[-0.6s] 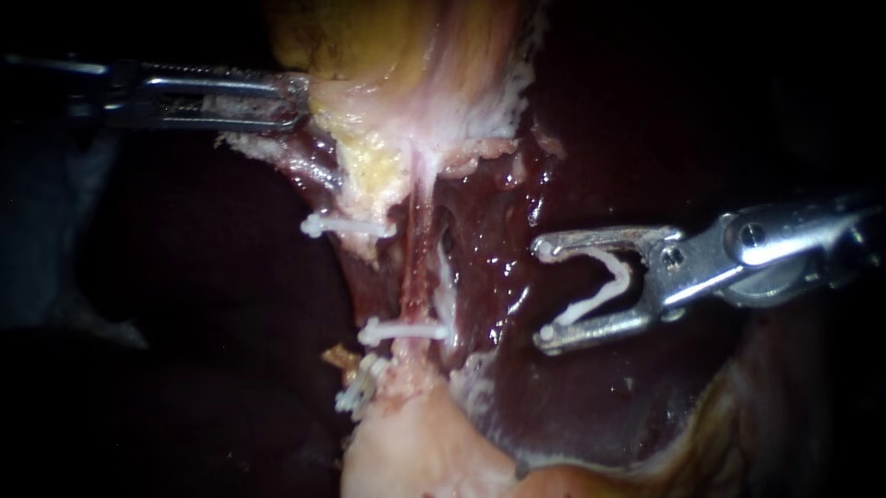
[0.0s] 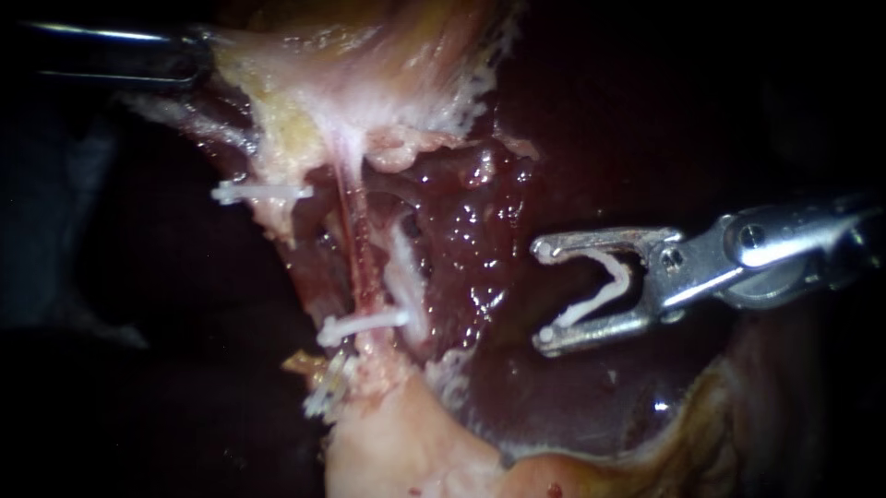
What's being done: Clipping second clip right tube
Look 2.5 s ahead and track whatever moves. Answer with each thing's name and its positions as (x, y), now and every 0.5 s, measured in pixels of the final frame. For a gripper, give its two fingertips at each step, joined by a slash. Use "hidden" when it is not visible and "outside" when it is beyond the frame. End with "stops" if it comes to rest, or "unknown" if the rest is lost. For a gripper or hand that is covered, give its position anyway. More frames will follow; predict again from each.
white surgical clip: (588, 290) (523, 296) (425, 297) (376, 305) (359, 328) (354, 347)
right gripper: (534, 248)/(537, 343) (473, 256)/(468, 349) (386, 261)/(370, 346) (341, 275)/(325, 351) (315, 303)/(308, 375) (305, 321)/(300, 396)

